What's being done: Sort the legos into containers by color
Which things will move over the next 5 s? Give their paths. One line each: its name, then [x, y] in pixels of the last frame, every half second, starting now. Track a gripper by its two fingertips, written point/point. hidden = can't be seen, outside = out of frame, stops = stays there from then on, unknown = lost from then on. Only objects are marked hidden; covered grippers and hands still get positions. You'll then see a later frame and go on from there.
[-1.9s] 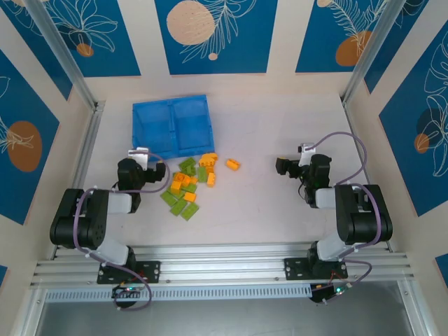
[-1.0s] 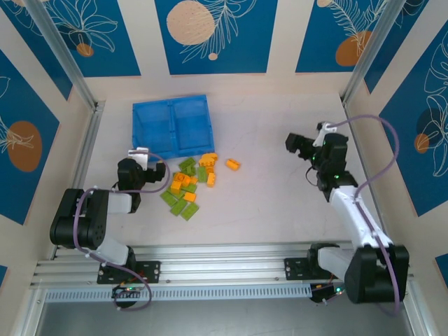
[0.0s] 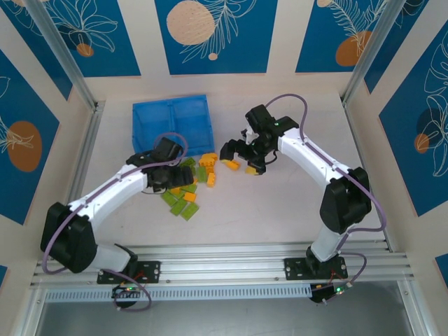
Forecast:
orange square brick: [176, 187] [176, 187] [176, 187] hidden hidden [158, 126] stops
robot's left gripper: [166, 184]/[187, 179] [167, 186]/[182, 187] [173, 185]/[180, 187] [173, 156]/[181, 157] [147, 123]/[153, 121] [147, 113]/[158, 110] [133, 142]/[144, 138] [171, 206]/[181, 202] [184, 204]/[197, 206] [191, 213]/[201, 218] [197, 207]/[203, 210]
robot's right gripper: [223, 162]/[245, 171] [225, 164]/[247, 173] [229, 166]/[252, 174] [226, 155]/[249, 164] [228, 147]/[251, 157] [232, 145]/[255, 155] [228, 143]/[250, 154] [225, 146]/[247, 157] [228, 152]/[250, 162] [231, 155]/[253, 165] [236, 162]/[258, 172]

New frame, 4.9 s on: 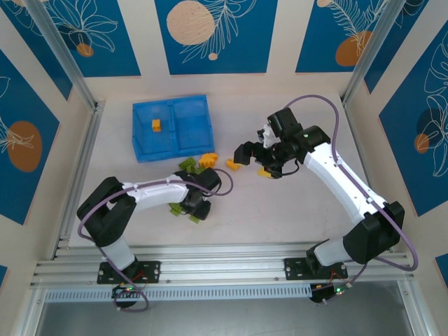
green flat brick: [197, 214] hidden [155, 122] [178, 112] [196, 120] [196, 125] [195, 125] [195, 125] [195, 125] hidden hidden
robot's left gripper: [196, 212]/[202, 215] [169, 125]/[176, 125] [151, 123]/[157, 121] [172, 105]/[179, 103] [195, 119]/[204, 116] [187, 96]/[198, 93] [165, 134]/[188, 148] [160, 182]/[173, 208] [150, 179]/[168, 203] [111, 163]/[144, 164] [106, 174]/[139, 172]
robot's right gripper: [236, 163]/[258, 172] [239, 157]/[260, 167] [240, 151]/[262, 162] [242, 149]/[264, 161] [244, 148]/[266, 160] [246, 153]/[270, 160] [230, 165]/[248, 159] [227, 166]/[238, 161] [229, 164]/[235, 162] [170, 134]/[176, 132] [153, 141]/[159, 138]

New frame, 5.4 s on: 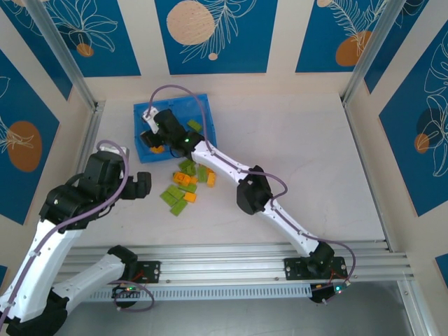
green flat brick: [169, 198] [169, 198] [169, 198] [170, 197] [171, 194] [168, 196] [164, 200] [161, 195] [165, 159] [184, 136] [199, 129]
robot's left gripper: [112, 177]/[144, 178] [129, 182]/[159, 181] [151, 207]/[167, 200] [159, 205]/[171, 199] [163, 201]/[176, 194] [150, 207]/[163, 201] [154, 205]/[171, 197] [155, 206]/[164, 203] [158, 172]/[165, 170] [185, 126]/[191, 124] [191, 125]/[202, 123]
robot's right gripper: [144, 134]/[155, 125] [165, 120]/[180, 114] [226, 130]/[242, 129] [246, 144]/[261, 143] [246, 146]/[261, 145] [246, 146]/[261, 145] [244, 149]/[260, 147] [233, 169]/[250, 164] [230, 172]/[248, 164] [233, 168]/[254, 161] [238, 166]/[260, 158]

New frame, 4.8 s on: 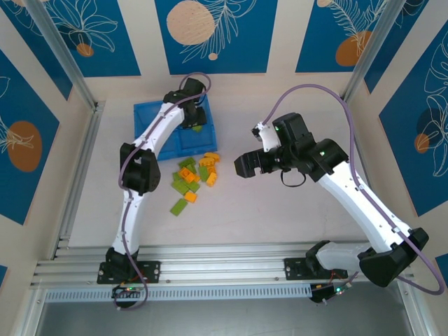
green flat brick: [197, 125] [203, 137] stops
robot's left gripper: [191, 124]/[201, 122] [188, 120]/[199, 118] [163, 141]/[176, 140] [173, 176]/[193, 168] [182, 183]/[193, 179] [175, 175]/[195, 169] [181, 169]/[197, 165] [177, 174]/[186, 173] [173, 151]/[181, 149] [149, 131]/[156, 129] [152, 135]/[163, 131]
robot's right gripper: [237, 166]/[259, 159] [237, 167]/[258, 160] [223, 165]/[245, 162] [213, 167]/[235, 166] [219, 169]/[241, 167] [219, 170]/[241, 167] [219, 170]/[242, 167] [220, 170]/[242, 168] [215, 173]/[237, 168] [218, 170]/[238, 163] [222, 171]/[243, 164]

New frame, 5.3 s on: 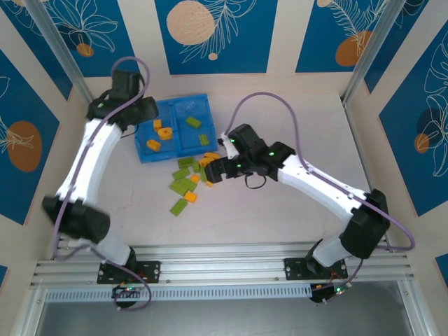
green flat brick: [178, 207] [178, 207] [178, 207] [183, 207] hidden hidden hidden hidden hidden [186, 144] [186, 144]
robot's left gripper: [139, 114]/[152, 110] [130, 163]/[147, 174] [137, 187]/[157, 209] [135, 191]/[157, 212] [130, 184]/[155, 199] [126, 185]/[152, 179] [136, 190]/[161, 180] [187, 185]/[207, 185] [208, 179]/[219, 182] [209, 175]/[217, 178] [209, 173]/[220, 178]
robot's right gripper: [209, 173]/[231, 166] [186, 193]/[210, 191] [170, 208]/[193, 215] [179, 208]/[186, 209] [181, 171]/[189, 171] [190, 128]/[197, 128] [184, 123]/[195, 124] [232, 136]/[246, 139] [262, 170]/[279, 174] stops

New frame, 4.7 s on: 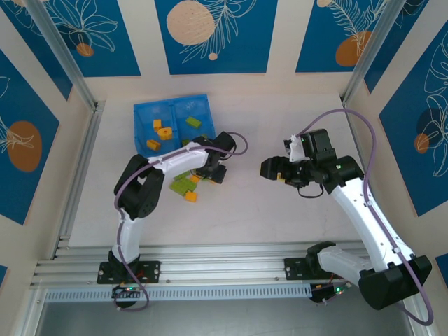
orange oblong brick: [212, 178] [214, 179] [214, 181] hidden [157, 134] [167, 145] [167, 145] hidden [167, 145] stops
green oblong brick: [202, 173] [199, 173] [199, 173] [199, 173] [199, 173] [199, 173] [199, 173] [199, 173] [196, 165] [188, 141] hidden
robot's left gripper: [207, 175]/[218, 179] [209, 176]/[220, 182] [214, 179]/[220, 182] [195, 143]/[203, 144] [149, 134]/[156, 131] [151, 128]/[163, 123] [159, 122]/[175, 122] [157, 143]/[174, 147] [160, 153]/[178, 160] [156, 160]/[180, 171] [154, 162]/[178, 173]
robot's right gripper: [262, 171]/[278, 176] [261, 171]/[277, 176] [260, 164]/[275, 168] [254, 161]/[268, 164] [255, 159]/[270, 163] [248, 158]/[264, 162] [203, 170]/[220, 171] [193, 171]/[206, 172] [200, 177]/[203, 177] [189, 138]/[192, 138] [189, 124]/[194, 124]

